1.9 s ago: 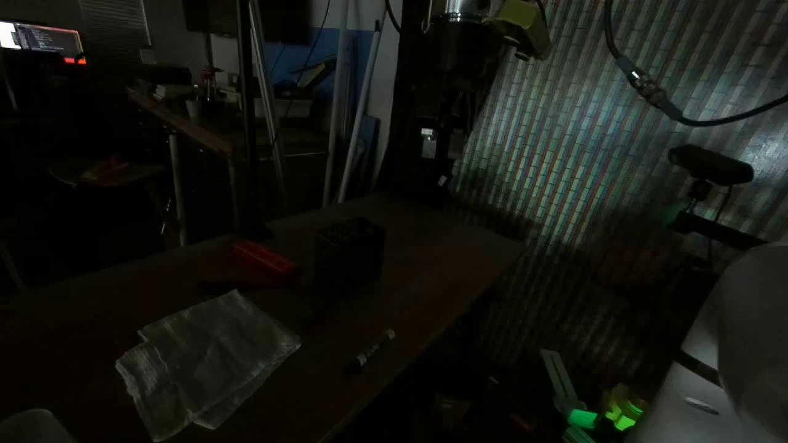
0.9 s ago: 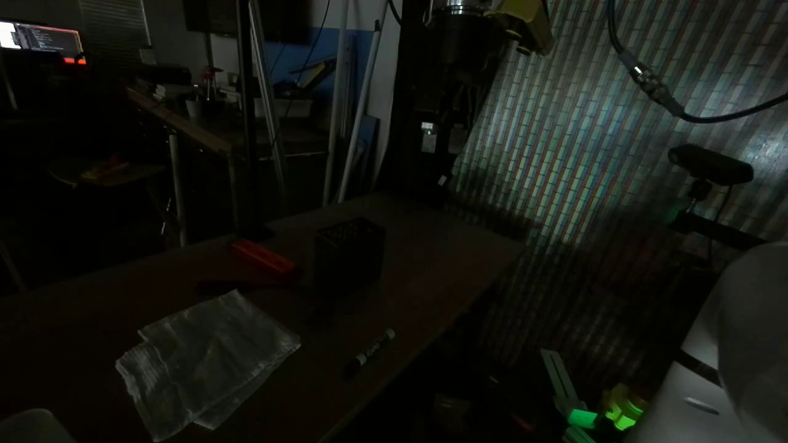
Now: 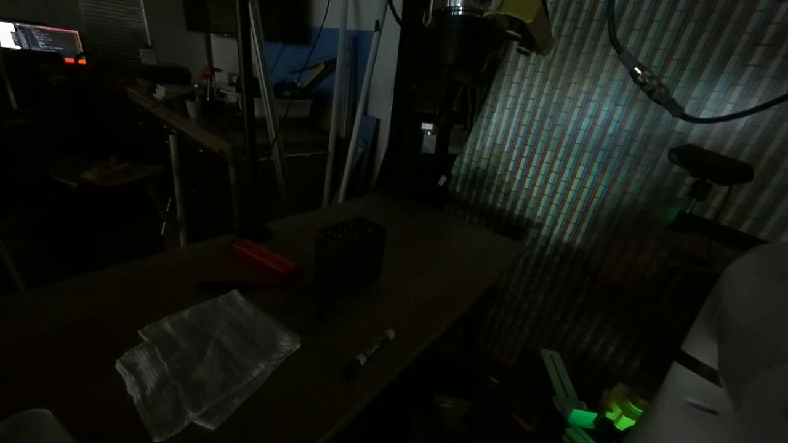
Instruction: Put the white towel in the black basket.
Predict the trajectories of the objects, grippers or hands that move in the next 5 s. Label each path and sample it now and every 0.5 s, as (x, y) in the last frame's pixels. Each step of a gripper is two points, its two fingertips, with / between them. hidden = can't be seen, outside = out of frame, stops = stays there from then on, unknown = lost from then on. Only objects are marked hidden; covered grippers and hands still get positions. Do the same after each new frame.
white towel: (206, 362) (206, 362) (206, 362) (206, 362) (206, 362) (206, 362) (206, 362) (207, 363) (213, 355) (234, 326) (289, 255)
gripper: (455, 154)/(432, 155) (430, 155)/(406, 161) (343, 144)/(314, 161) (254, 162)/(224, 187) (210, 228)/(186, 261) (215, 274)/(197, 308) (228, 311)/(211, 345) (228, 333)/(214, 359) (222, 326)/(217, 332) (227, 291)/(223, 296) (289, 215)/(285, 218)

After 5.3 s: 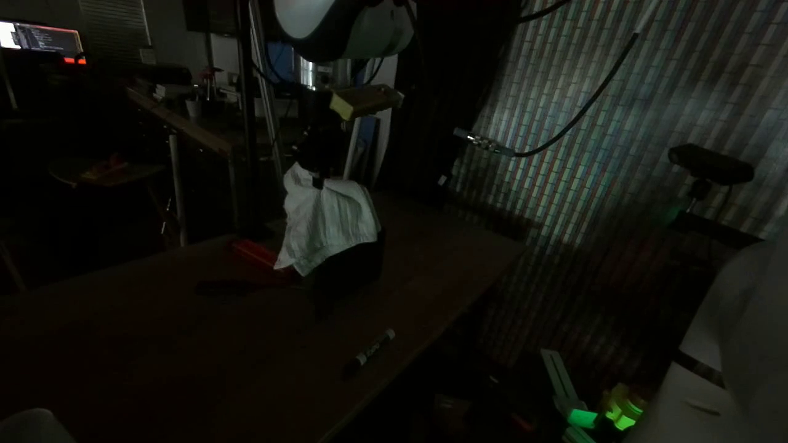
white towel: (326, 221) (352, 214) (343, 235) (340, 248) (337, 252) (334, 252) (325, 258) (329, 254) stops
black basket: (350, 256) (350, 256) (350, 256) (348, 259) (344, 262) (340, 265) stops
gripper: (324, 185)/(319, 187) (355, 184)/(351, 187) (353, 215)/(349, 217) (353, 222)/(349, 225) (348, 239)/(344, 242) (340, 257)/(336, 259) (334, 279)/(331, 281) (337, 266)/(334, 268) (351, 199)/(337, 204) (337, 185)/(318, 194) (313, 204)/(300, 224)

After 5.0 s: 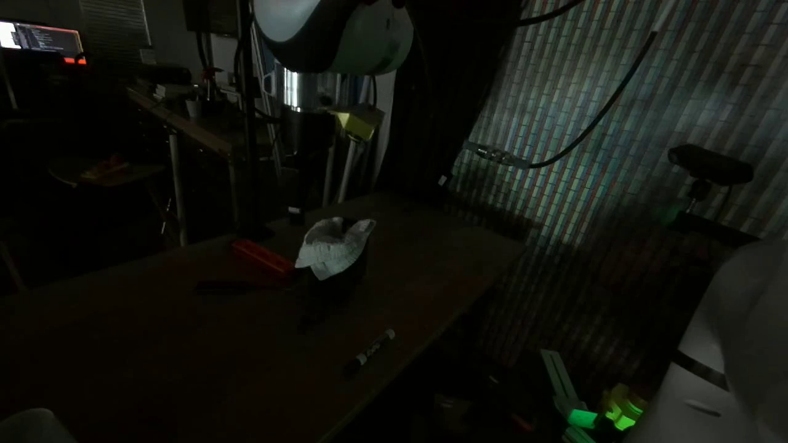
white towel: (334, 250) (334, 250) (334, 250) (335, 248) (337, 247) (341, 245) (350, 239) (350, 240) (351, 241) (348, 244) (347, 246)
black basket: (335, 265) (335, 265) (335, 265) (337, 264) (338, 263) (342, 261) (351, 258) stops
gripper: (313, 204)/(300, 224) (308, 210)/(305, 240) (308, 230)/(308, 257) (310, 245)/(311, 256) (313, 248)/(313, 249) (326, 236)/(326, 236) (338, 227)/(338, 227) (344, 219)/(344, 220) (357, 228)/(357, 228) (354, 245)/(354, 245) (348, 256)/(347, 256)

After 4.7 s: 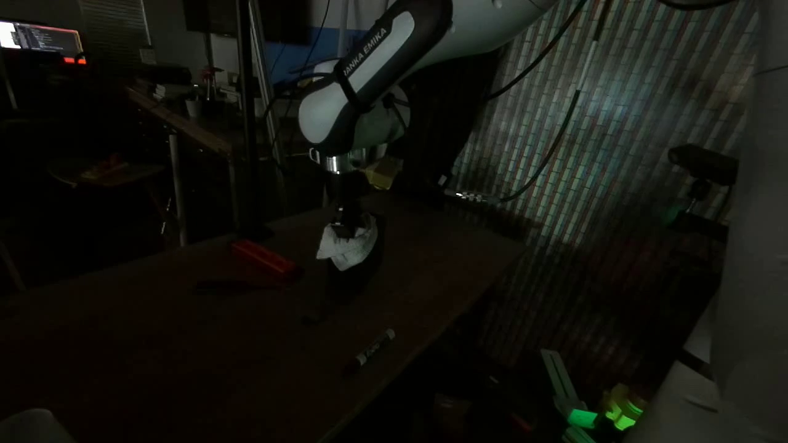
gripper: (351, 249)/(351, 250) (348, 254)/(348, 254) (350, 243)/(350, 243) (346, 215)/(346, 215) (325, 221)/(324, 224) (311, 223)/(310, 238) (312, 227)/(317, 250) (312, 235)/(318, 258) (323, 232)/(336, 255) (324, 235)/(337, 258) (326, 238)/(337, 257)

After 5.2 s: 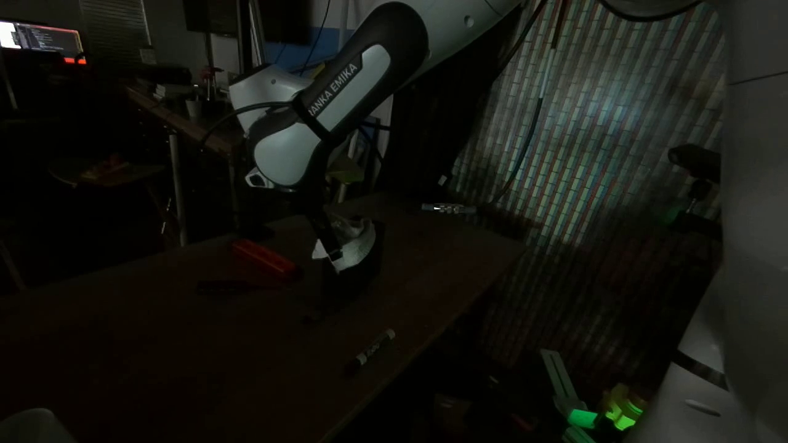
white towel: (346, 247) (346, 247) (346, 246) (347, 243) (352, 240) (360, 234) (368, 229) (363, 228) (359, 228) (357, 229) (360, 235)
black basket: (351, 262) (351, 262) (351, 262) (352, 261) (356, 259) (361, 256) (366, 253) (362, 256) stops
gripper: (326, 238)/(337, 257) (322, 231)/(335, 253) (321, 231)/(329, 249) (322, 240)/(324, 245) (322, 240)/(323, 242) (336, 221)/(336, 222) (351, 212)/(351, 214) (348, 214)/(349, 215) (347, 210)/(347, 212) (340, 212)/(340, 214) (349, 219)/(348, 220)

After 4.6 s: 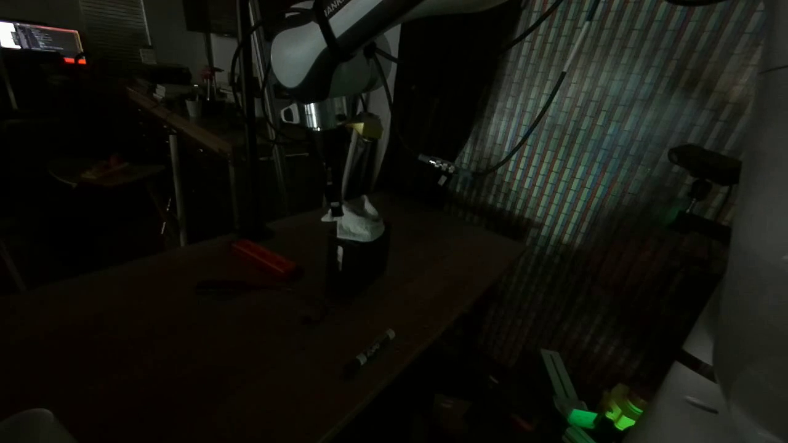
white towel: (357, 229) (360, 236) (363, 244) (359, 252) (345, 255) (335, 257) (335, 257) (335, 257) (335, 257) (335, 261) (335, 265)
black basket: (358, 260) (359, 260) (359, 261) (357, 263) (344, 267) (335, 269) stops
gripper: (339, 214)/(339, 215) (352, 220)/(352, 221) (360, 231)/(360, 232) (356, 248)/(355, 249) (334, 256)/(334, 257) (324, 257)/(322, 261) (334, 221)/(324, 234) (338, 206)/(331, 217) (336, 225)/(335, 226) (337, 243)/(336, 243) (340, 262)/(340, 262)

